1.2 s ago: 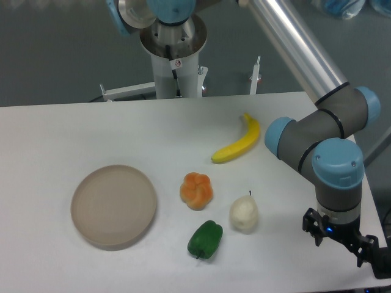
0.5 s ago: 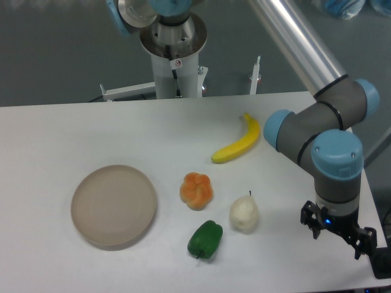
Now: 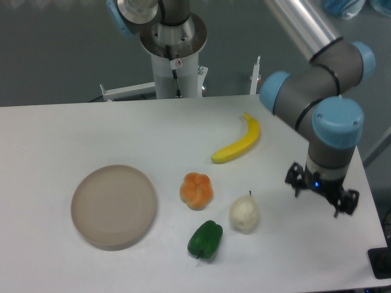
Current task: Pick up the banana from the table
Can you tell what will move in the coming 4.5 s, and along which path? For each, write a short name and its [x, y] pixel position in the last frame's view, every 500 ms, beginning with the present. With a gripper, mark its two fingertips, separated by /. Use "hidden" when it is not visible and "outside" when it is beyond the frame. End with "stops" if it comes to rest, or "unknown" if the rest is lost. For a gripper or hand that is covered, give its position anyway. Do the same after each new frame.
yellow banana: [239, 143] [239, 143] [239, 143] [239, 143] [239, 143] [239, 144] [242, 147] [267, 163] [282, 181] [284, 187]
gripper: [335, 215]/[299, 196] [301, 163]/[273, 144] [278, 156]/[252, 138] [259, 148]/[233, 133] [257, 152]/[233, 137] [247, 149]/[241, 144] [248, 148]/[242, 144] [275, 159]/[268, 155] [296, 188]/[289, 185] [297, 190]/[289, 186]

